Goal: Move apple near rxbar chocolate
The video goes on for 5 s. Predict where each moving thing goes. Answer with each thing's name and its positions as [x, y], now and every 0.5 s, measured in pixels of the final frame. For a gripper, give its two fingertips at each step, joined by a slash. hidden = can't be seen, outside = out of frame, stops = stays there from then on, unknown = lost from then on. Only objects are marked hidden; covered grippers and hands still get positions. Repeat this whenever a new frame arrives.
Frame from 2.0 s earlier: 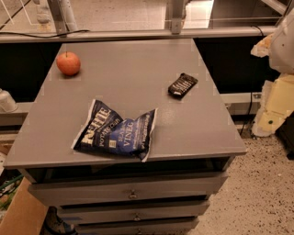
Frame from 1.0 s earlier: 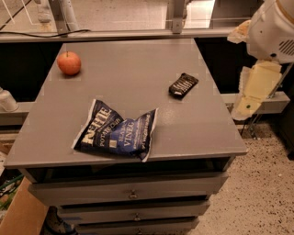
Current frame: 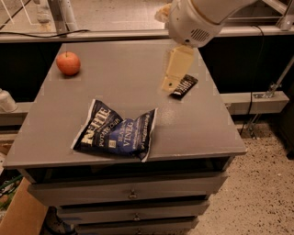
robot gripper with yellow fingers: [166, 91]/[157, 17] [148, 87]/[144, 14] [131, 84]/[131, 12] [113, 80]/[117, 13] [93, 75]/[103, 21] [78, 71]/[90, 26] [73, 70]/[82, 27] [71, 75]/[73, 33] [71, 81]/[69, 40] [71, 85]/[67, 45] [72, 87]/[67, 48]

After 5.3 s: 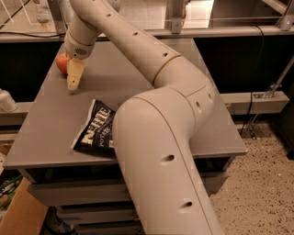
red apple: [68, 63] [67, 67] [69, 68] [76, 66] [89, 61] [107, 57] [123, 60] [131, 64] [146, 64] [163, 64] [176, 65]
robot gripper with yellow fingers: [72, 88]/[67, 50] [72, 82]/[68, 57] [76, 79]/[71, 59] [83, 77]/[79, 57] [95, 72]/[91, 51] [112, 69]/[109, 48] [127, 72]/[125, 51] [134, 75]/[133, 54] [149, 75]/[148, 55] [164, 75]/[165, 55] [177, 76]/[178, 56]

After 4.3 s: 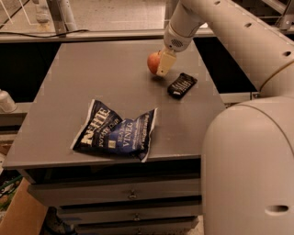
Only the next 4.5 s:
red apple: [159, 63] [172, 64] [177, 66] [177, 67] [177, 67] [175, 66] [173, 65] stops
robot gripper with yellow fingers: [160, 74]/[160, 55] [173, 75]/[173, 56] [177, 77]/[178, 57] [177, 79]/[179, 58] [177, 79]/[178, 59] [175, 78]/[176, 58] [172, 80]/[174, 52] [171, 82]/[174, 46] [180, 81]/[186, 43] [188, 80]/[197, 42]

